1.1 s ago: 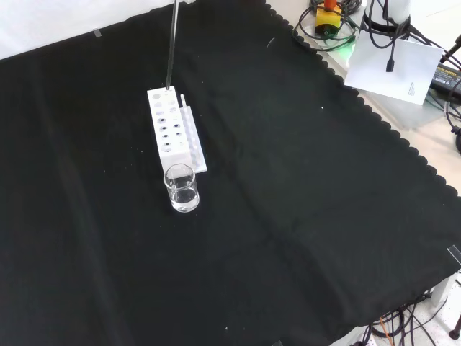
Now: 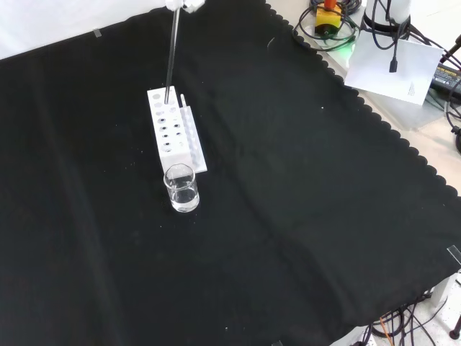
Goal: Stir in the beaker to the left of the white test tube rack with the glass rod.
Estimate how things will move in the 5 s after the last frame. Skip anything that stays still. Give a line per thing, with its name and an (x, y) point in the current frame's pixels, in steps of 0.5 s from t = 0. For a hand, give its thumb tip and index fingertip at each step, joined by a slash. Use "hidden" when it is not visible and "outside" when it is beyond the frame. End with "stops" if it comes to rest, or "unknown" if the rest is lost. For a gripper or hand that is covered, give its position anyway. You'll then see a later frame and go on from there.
glass rod: (172, 53) (183, 81) (184, 96) (180, 110) (174, 125) (177, 137) (181, 155) (182, 156) (181, 166) (177, 166) (172, 160)
white five-fingered robot hand: (184, 7)/(175, 6) (195, 33)/(186, 34) (194, 50)/(186, 51) (188, 66)/(180, 68) (181, 83)/(173, 86) (184, 97)/(176, 100) (185, 118)/(178, 123) (186, 118)/(179, 124) (186, 130)/(179, 136) (180, 131)/(172, 137) (175, 125)/(168, 130)

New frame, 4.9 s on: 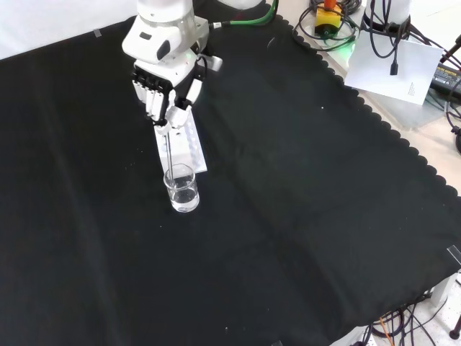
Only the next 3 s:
glass rod: (169, 159) (183, 161) (190, 165) (185, 161) (182, 159) (185, 166) (181, 160)
white five-fingered robot hand: (172, 125)/(165, 130) (187, 126)/(180, 131) (194, 130)/(187, 135) (190, 125)/(182, 130) (187, 123)/(180, 128) (193, 130)/(185, 135) (188, 123)/(181, 128)

